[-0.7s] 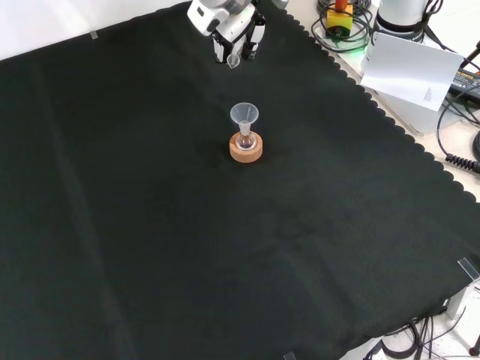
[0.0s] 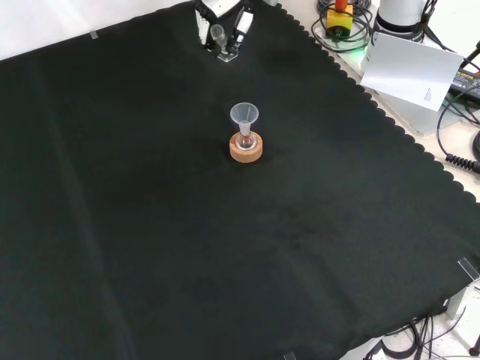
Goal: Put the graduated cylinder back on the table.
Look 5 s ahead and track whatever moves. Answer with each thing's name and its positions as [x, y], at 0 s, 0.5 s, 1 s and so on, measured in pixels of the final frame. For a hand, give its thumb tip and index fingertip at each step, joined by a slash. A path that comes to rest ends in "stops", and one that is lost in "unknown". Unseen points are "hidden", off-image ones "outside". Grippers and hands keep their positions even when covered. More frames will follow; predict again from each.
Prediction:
clear glass graduated cylinder: [223, 43] [203, 61] [183, 79] [171, 88] [171, 94] [174, 95] [176, 95] [177, 95] [175, 96] stops
five-fingered robot hand: [227, 52]/[213, 49] [206, 69]/[193, 67] [185, 86]/[173, 85] [175, 96]/[164, 97] [175, 101]/[164, 103] [179, 102]/[167, 104] [181, 102]/[168, 105] [183, 103]/[167, 105] [182, 98]/[157, 99] [179, 85]/[142, 83] [177, 60]/[131, 52]

